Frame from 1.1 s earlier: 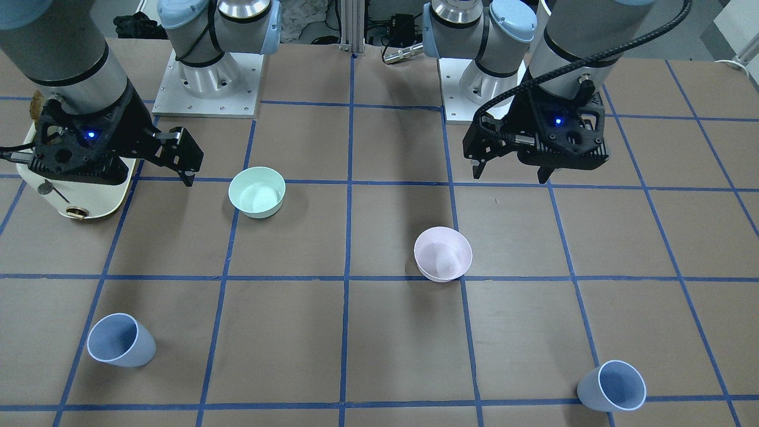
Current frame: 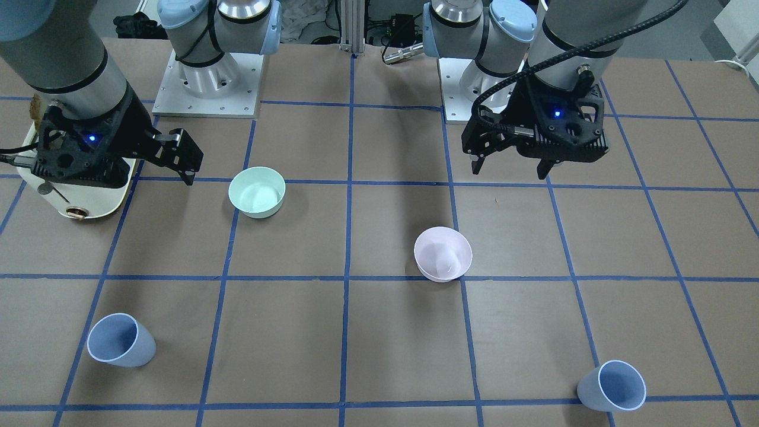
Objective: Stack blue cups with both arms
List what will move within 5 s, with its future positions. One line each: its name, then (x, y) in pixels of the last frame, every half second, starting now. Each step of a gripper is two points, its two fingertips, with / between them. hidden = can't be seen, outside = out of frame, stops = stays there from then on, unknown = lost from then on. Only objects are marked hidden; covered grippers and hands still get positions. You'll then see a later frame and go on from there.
blue cup: (612, 387) (612, 387) (612, 387) (609, 394) (605, 401) (586, 398) (474, 340) (362, 282) (343, 273) stops
blue cup: (121, 340) (121, 340) (121, 340) (121, 340) (121, 340) (121, 340) (121, 340) (121, 340) (135, 324) (152, 306) (195, 286)
robot's left gripper: (535, 177)/(476, 173) (539, 208)/(480, 204) (583, 325)/(536, 328) (619, 385)/(578, 389) (608, 396)/(586, 398) (573, 400)/(570, 401) (398, 354)/(395, 354) (327, 283)/(325, 283) (352, 273)/(319, 283) (472, 257)/(412, 267) (524, 157)/(466, 164)
robot's right gripper: (190, 180)/(131, 175) (188, 181)/(129, 175) (179, 192)/(119, 186) (117, 253)/(57, 245) (93, 328)/(33, 321) (100, 352)/(44, 348) (116, 348)/(64, 344) (118, 344)/(73, 341) (99, 340)/(94, 339) (103, 316)/(100, 316) (213, 264)/(210, 264)

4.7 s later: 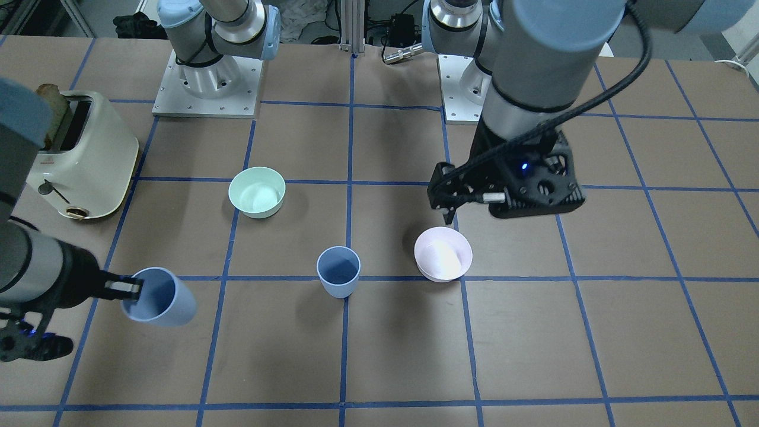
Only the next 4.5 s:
blue cup: (159, 298) (222, 277) (286, 256) (340, 239) (338, 247) (337, 254) stops
robot's left gripper: (510, 213)/(449, 220) (521, 138)/(466, 144) (525, 140)/(470, 142) stops
robot's right gripper: (140, 293)/(137, 293) (266, 247)/(264, 246) (317, 227)/(315, 226) (321, 237)/(318, 236) (318, 237)/(315, 236) (322, 241)/(308, 238) (319, 249)/(271, 236) (256, 255)/(201, 243) (236, 258)/(180, 244) (226, 247)/(169, 233)

